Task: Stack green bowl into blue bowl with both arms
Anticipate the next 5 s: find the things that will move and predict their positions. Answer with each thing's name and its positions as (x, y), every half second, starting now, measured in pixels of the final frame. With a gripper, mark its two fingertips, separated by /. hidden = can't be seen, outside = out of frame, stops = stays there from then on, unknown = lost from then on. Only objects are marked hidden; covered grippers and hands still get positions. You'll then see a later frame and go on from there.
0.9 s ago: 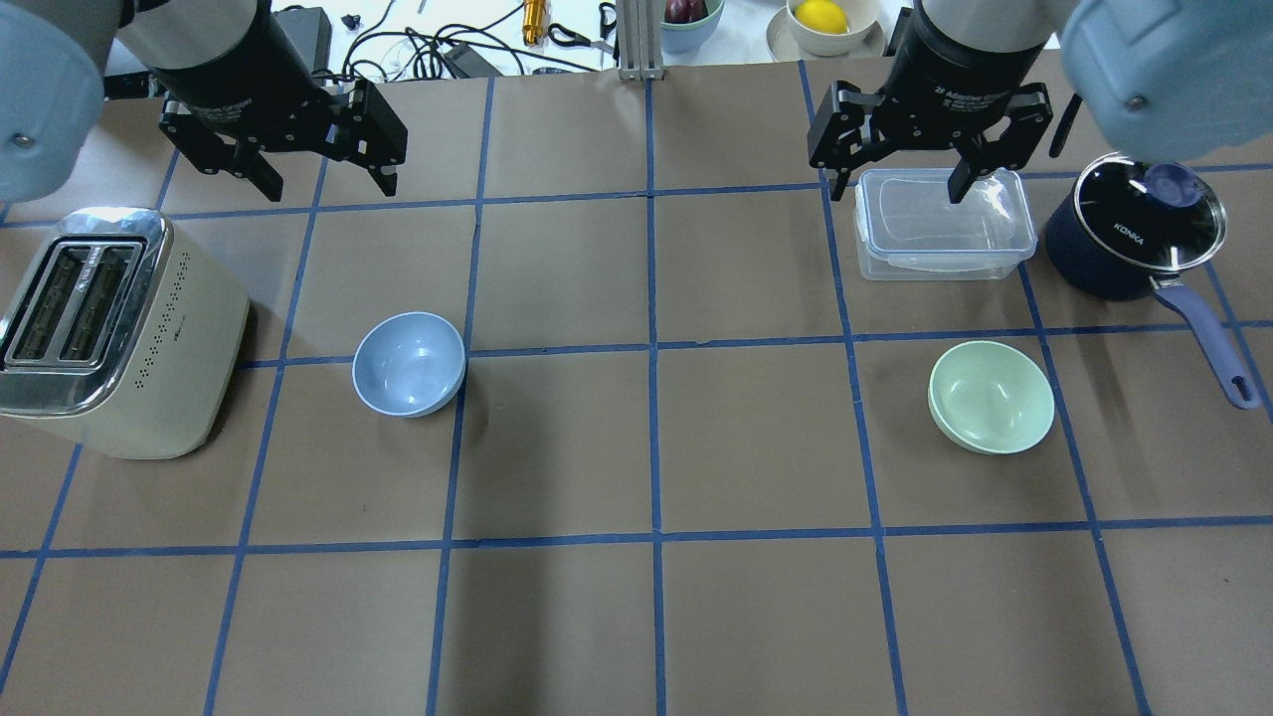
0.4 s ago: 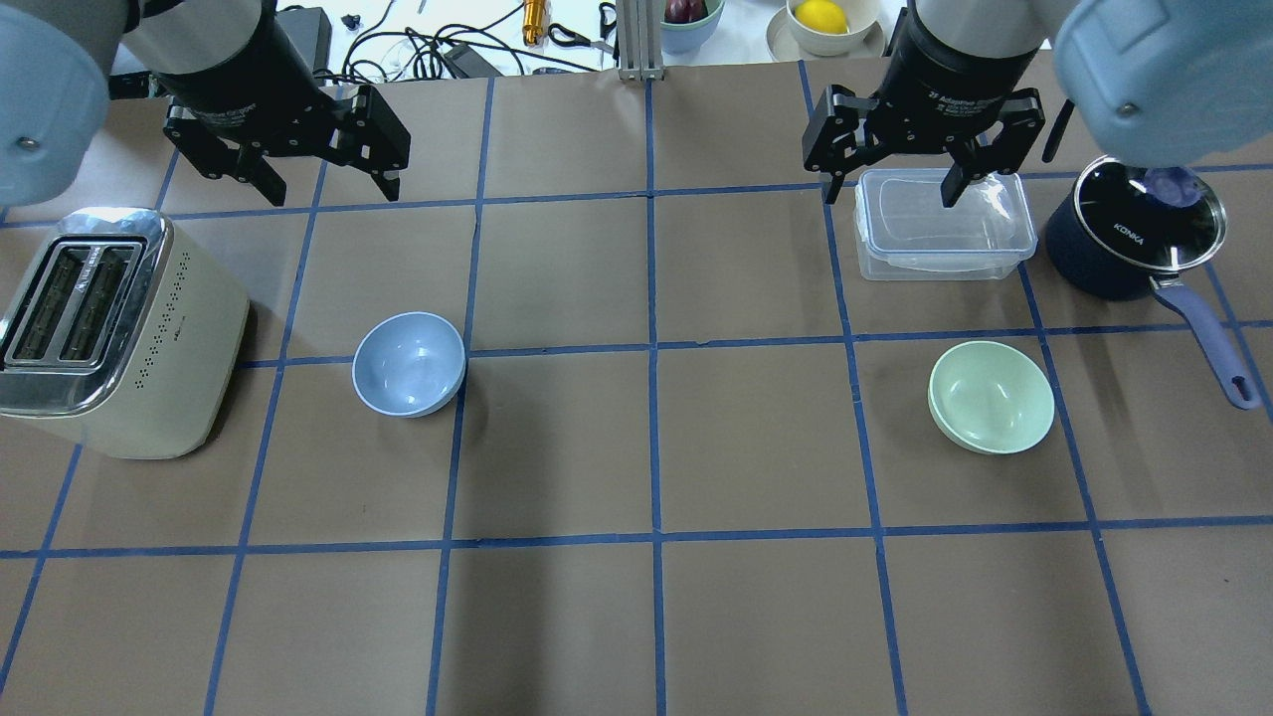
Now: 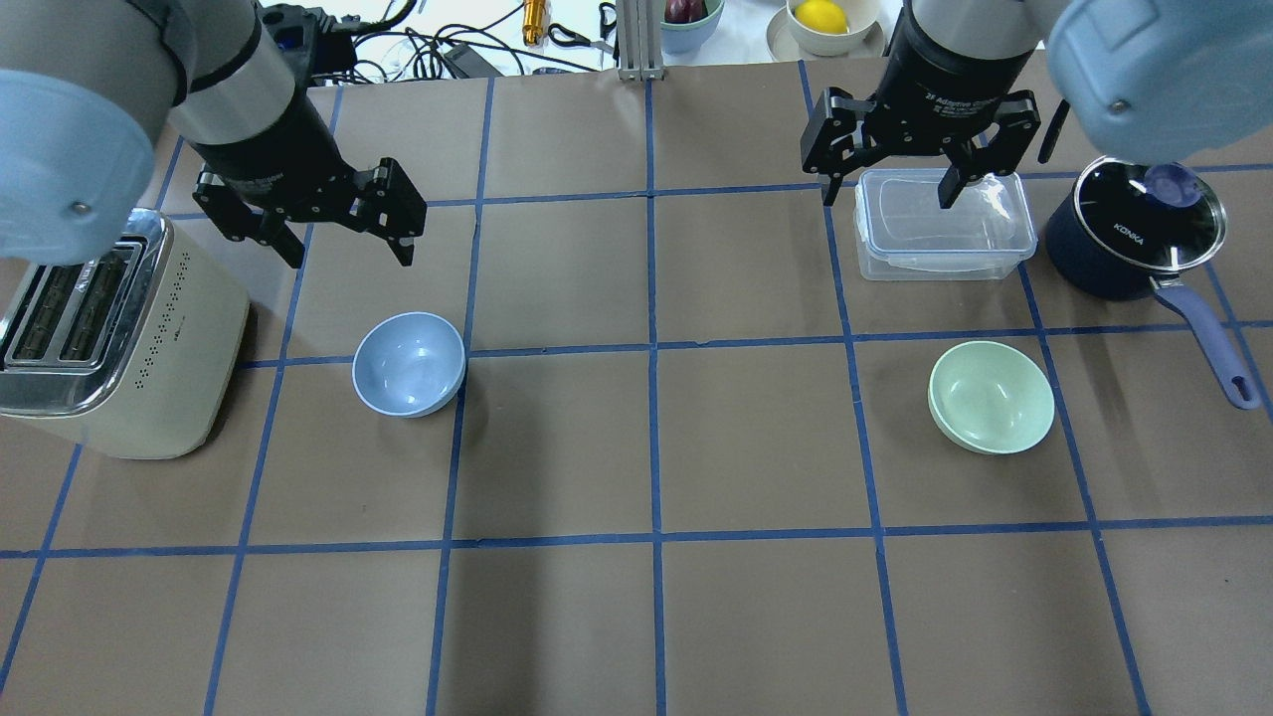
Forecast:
blue bowl: (410, 364) (410, 364) (417, 363) (430, 362) (443, 360) (581, 360) (634, 369) (643, 367) stops
green bowl: (991, 396) (991, 396) (991, 396) (991, 396) (991, 396) (991, 396) (991, 396) (991, 396) (986, 390) (962, 354) (873, 323)
robot's left gripper: (307, 259)/(407, 256) (389, 352)/(466, 349) (417, 373)/(487, 371) (440, 377)/(475, 377) (487, 359)/(492, 359) (645, 344)/(649, 343) (685, 360)/(688, 359) (655, 293)/(689, 289) (477, 249)/(558, 245) (310, 218)/(408, 214) (254, 198)/(358, 199)
robot's right gripper: (831, 196)/(937, 199) (830, 200)/(935, 203) (830, 202)/(935, 205) (830, 202)/(936, 205) (856, 205)/(960, 204) (966, 262)/(1059, 260) (1017, 343)/(1098, 345) (1007, 373)/(1073, 377) (1019, 390)/(1048, 391) (1035, 374)/(1039, 374) (938, 323)/(941, 323)

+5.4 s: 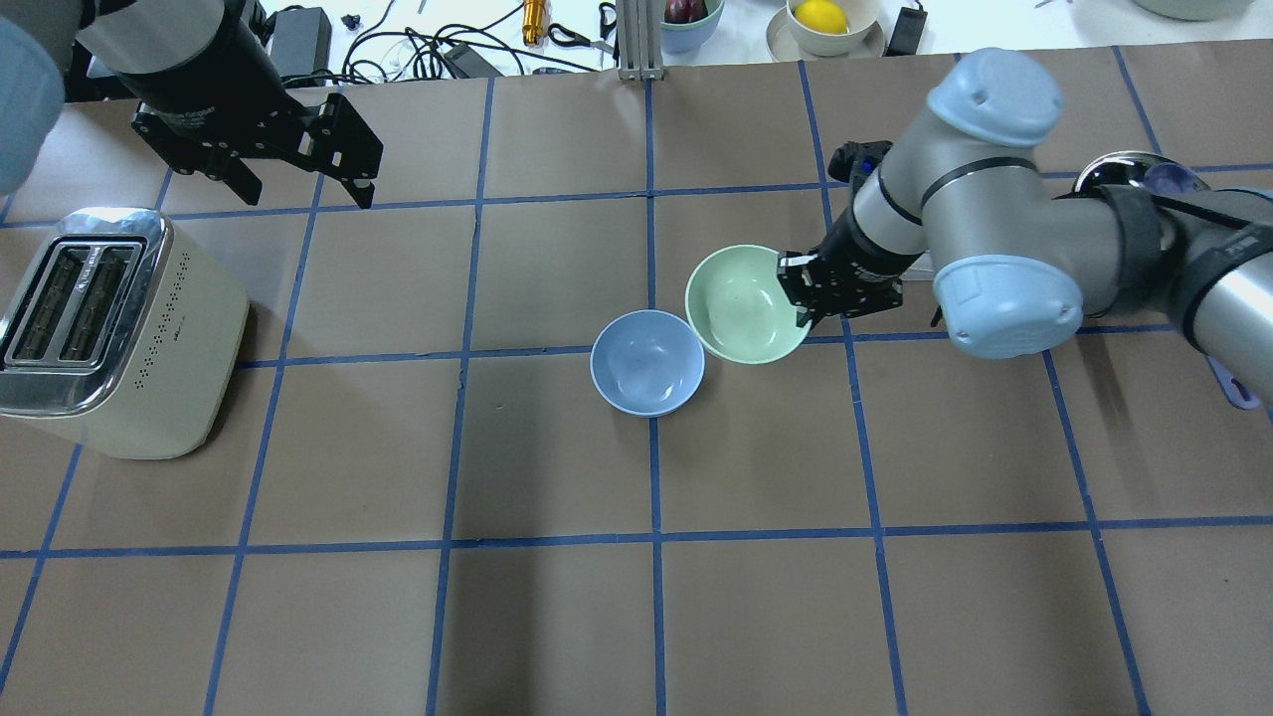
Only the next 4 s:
green bowl: (748, 304) (665, 318) (659, 333) (652, 349) stops
robot's right gripper: (812, 317)/(816, 318) (721, 333)/(725, 334) (701, 358)/(704, 358) (698, 354)/(715, 357) (683, 296)/(758, 307) (714, 235)/(812, 244) (853, 190)/(965, 198) (886, 171)/(997, 177) (891, 171)/(1002, 174)

